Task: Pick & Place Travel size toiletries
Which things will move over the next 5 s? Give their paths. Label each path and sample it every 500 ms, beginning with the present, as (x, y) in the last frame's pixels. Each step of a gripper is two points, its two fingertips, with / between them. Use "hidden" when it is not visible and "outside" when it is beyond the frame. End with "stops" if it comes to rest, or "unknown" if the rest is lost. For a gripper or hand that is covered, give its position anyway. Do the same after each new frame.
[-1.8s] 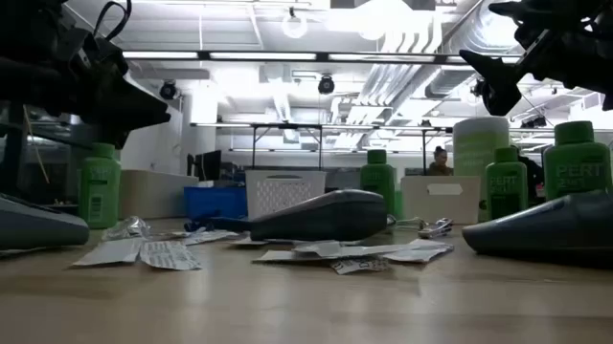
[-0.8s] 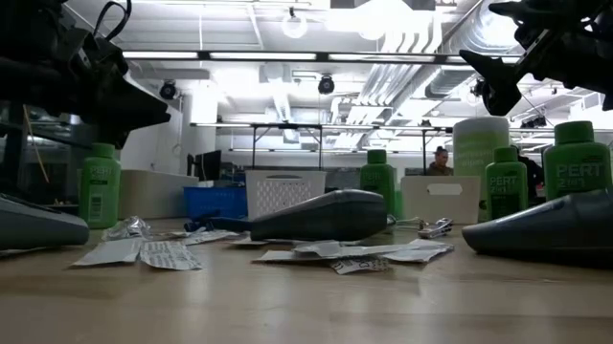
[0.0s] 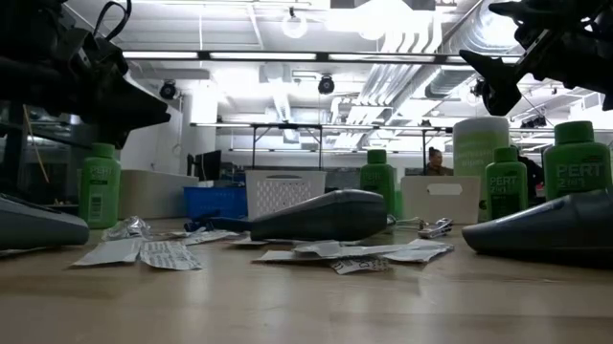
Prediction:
robot's left gripper: (167, 124)/(164, 115) (170, 102)/(167, 90) (171, 95)/(169, 82) (171, 110)/(174, 100) (175, 126)/(182, 118) (133, 152)/(141, 146) (107, 160)/(111, 149) (48, 190)/(66, 172) (7, 184)/(35, 175) outside/(14, 215) outside

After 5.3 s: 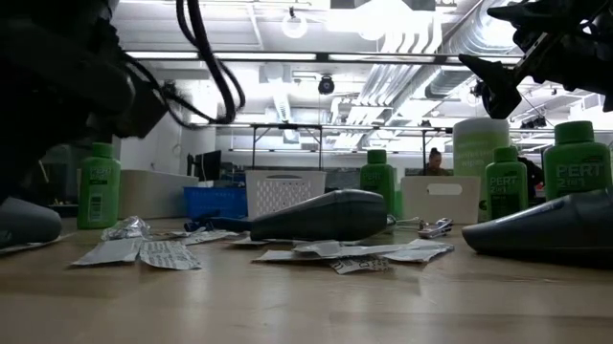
dark gray electric trimmer: (10, 222) (6, 222) (3, 221) (6, 218) (6, 215) (7, 136) (63, 76) (125, 92) (142, 130) (142, 168) hidden
robot's left gripper: outside outside outside outside outside outside (79, 98)/(92, 84) (145, 99)/(162, 103) (147, 143)/(164, 149) (139, 170)/(157, 175) (140, 174)/(162, 180)

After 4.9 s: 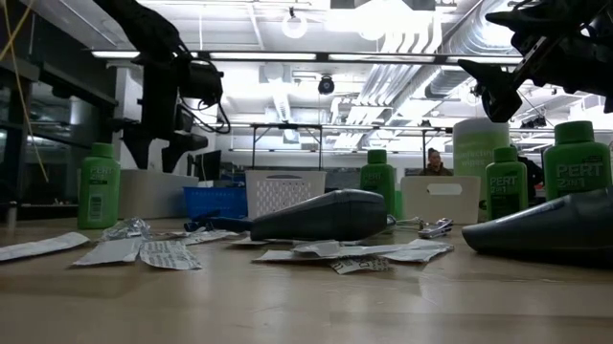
dark gray electric trimmer: (324, 218) (324, 218) (324, 218) (324, 218) (324, 218) (324, 218) (324, 218) (327, 218) (317, 171) (243, 125) (182, 139)
robot's left gripper: (143, 174)/(165, 180) (164, 155)/(180, 158) (230, 131)/(226, 131) (307, 160)/(303, 160) (326, 191)/(312, 193) (312, 217)/(298, 229) (309, 236)/(297, 249) (308, 239)/(300, 244) (299, 189)/(293, 189) (227, 136)/(232, 136) (153, 146)/(169, 149)

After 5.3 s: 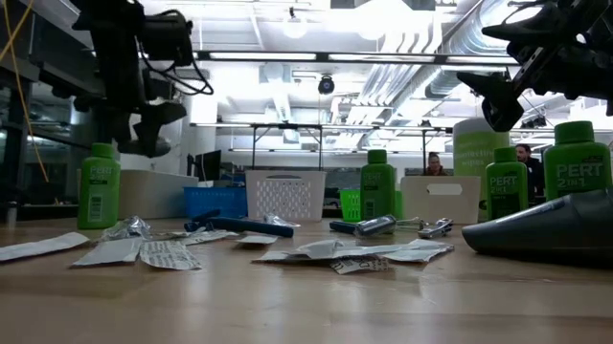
dark gray electric trimmer: (145, 147) (140, 170) hidden hidden hidden hidden hidden hidden hidden hidden hidden
robot's left gripper: (132, 152)/(150, 156) (135, 172)/(152, 178) (136, 176)/(155, 182) (152, 162)/(172, 167) (206, 137)/(220, 134) (222, 123)/(233, 116) (183, 91)/(190, 86) (157, 103)/(163, 96) (161, 86)/(160, 73) stops

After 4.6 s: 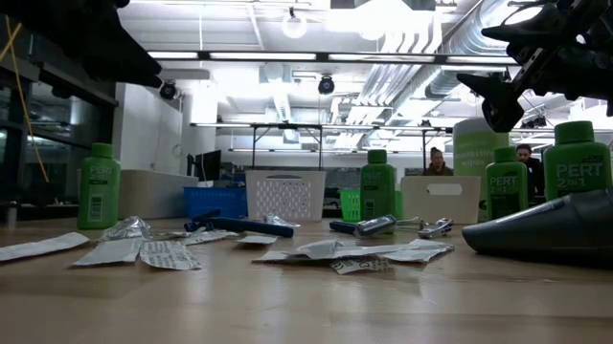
robot's right gripper: (478, 38)/(457, 79) (481, 27)/(459, 72) outside outside/(446, 34) outside/(455, 25) outside/(469, 14) outside/(557, 87) outside/(582, 43) (606, 22)/(595, 81) (588, 163)/(603, 164) (578, 236)/(589, 214)

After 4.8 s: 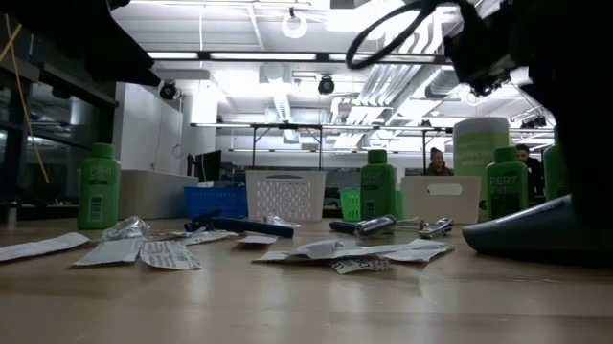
dark gray electric trimmer: (560, 226) (556, 226) (553, 225) (553, 198) (502, 93) (371, 68) (301, 64) (270, 66) (257, 74) (235, 33) (218, 34)
green Pert shampoo bottle: (578, 188) (554, 190) (535, 191) stops
robot's left gripper: (160, 81)/(154, 63) (160, 81)/(152, 64) (158, 84)/(149, 67) (157, 84)/(149, 66) (157, 84)/(150, 65) (157, 85)/(150, 65) (161, 83)/(156, 63) (168, 93)/(168, 82) (188, 109)/(189, 97) (203, 58)/(192, 37) (210, 42)/(195, 7)
robot's right gripper: (581, 218)/(593, 201) (552, 255)/(566, 236) (557, 263)/(568, 246) (564, 221)/(571, 215) (481, 89)/(487, 118) (339, 71)/(355, 87) (277, 67)/(294, 80) (250, 60)/(265, 70) (244, 74)/(257, 81) (223, 30)/(234, 44) (204, 32)/(218, 44)

